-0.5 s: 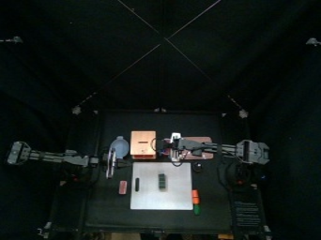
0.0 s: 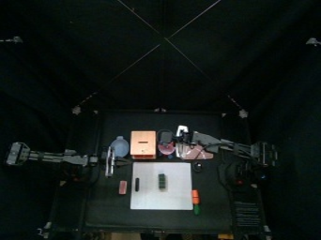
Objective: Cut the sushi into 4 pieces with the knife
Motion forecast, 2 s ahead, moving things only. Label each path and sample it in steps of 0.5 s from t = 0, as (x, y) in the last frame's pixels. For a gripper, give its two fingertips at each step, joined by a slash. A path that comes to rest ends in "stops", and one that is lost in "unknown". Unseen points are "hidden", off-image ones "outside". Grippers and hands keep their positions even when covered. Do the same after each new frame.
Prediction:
red knife: (166, 146) (169, 153) (163, 161) (161, 161) (160, 162)
left gripper: (132, 161)/(132, 163) (126, 155)/(131, 164) (140, 155)/(141, 166) (146, 158)/(147, 166) (149, 159)/(150, 166)
right gripper: (170, 143)/(170, 145) (179, 152)/(178, 154) (176, 160)/(176, 162) (174, 160)/(174, 163) (173, 161)/(173, 163)

